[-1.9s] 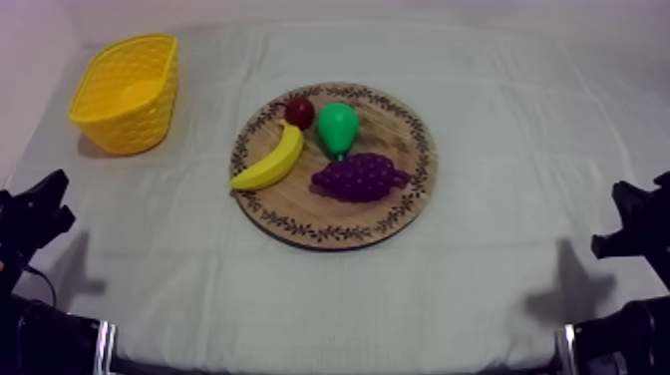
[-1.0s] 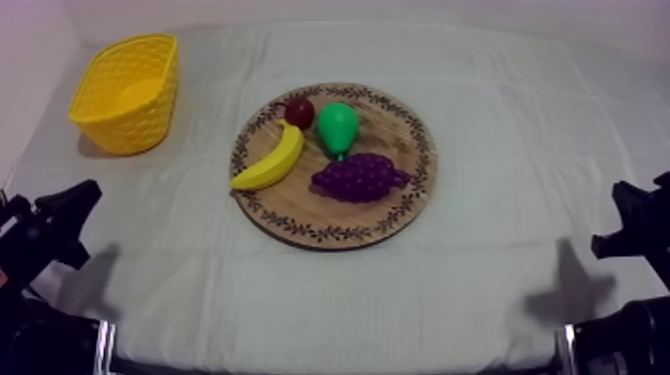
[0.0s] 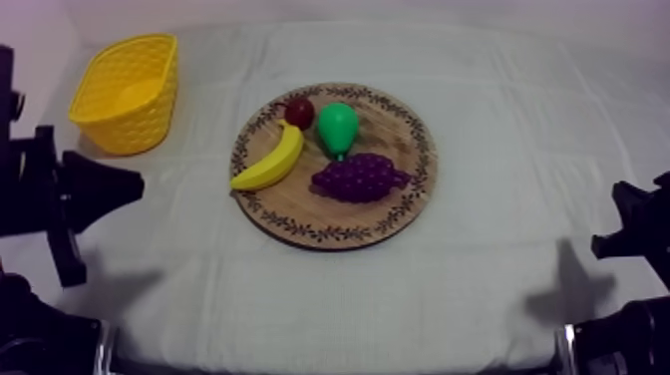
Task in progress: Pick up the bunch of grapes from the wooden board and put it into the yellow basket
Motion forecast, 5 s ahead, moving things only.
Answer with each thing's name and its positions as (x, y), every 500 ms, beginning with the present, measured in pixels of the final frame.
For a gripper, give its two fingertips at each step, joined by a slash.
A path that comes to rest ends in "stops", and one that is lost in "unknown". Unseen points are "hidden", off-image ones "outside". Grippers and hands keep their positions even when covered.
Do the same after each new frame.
robot's left gripper: (139, 192)/(139, 192) (197, 151)/(197, 151) (293, 130)/(293, 130) (351, 127)/(351, 127) (369, 110)/(378, 136) (357, 106)/(381, 162) (351, 130)/(374, 189) (347, 147)/(367, 199) (345, 152)/(364, 199) (343, 159)/(361, 202) (340, 163)/(358, 200)

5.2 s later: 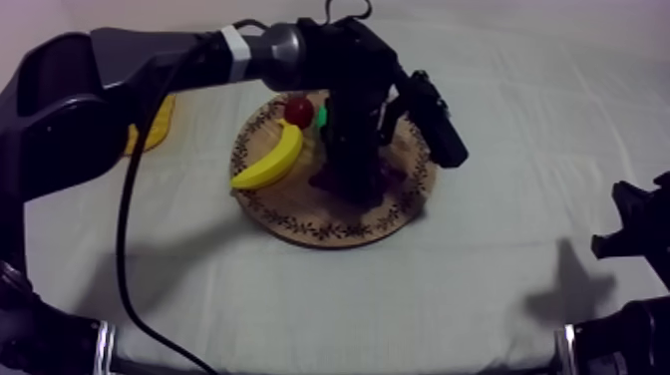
purple bunch of grapes: (358, 179) (359, 149) (337, 121) (260, 74) (182, 26) (112, 32) (87, 39) (96, 53) (110, 69) (133, 100) (133, 106)
robot's left gripper: (336, 160)/(355, 197) (334, 134)/(354, 175) (306, 110)/(330, 154) (244, 57)/(274, 89) (159, 36)/(192, 53) (91, 41)/(125, 48) (61, 48)/(94, 48) (90, 69)/(122, 69) (100, 83)/(133, 83) (95, 92)/(136, 91) (86, 82)/(129, 80)

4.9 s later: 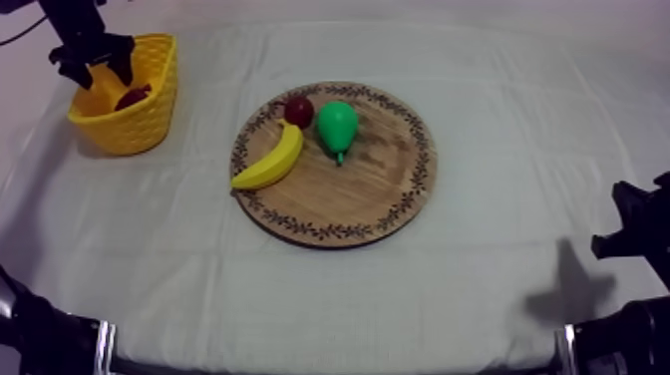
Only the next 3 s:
robot's left gripper: (87, 86)/(131, 85) (85, 70)/(111, 68) (62, 72)/(76, 71) (44, 92)/(45, 92) (46, 141)/(46, 141) (67, 190)/(67, 190) (69, 194)/(69, 195)

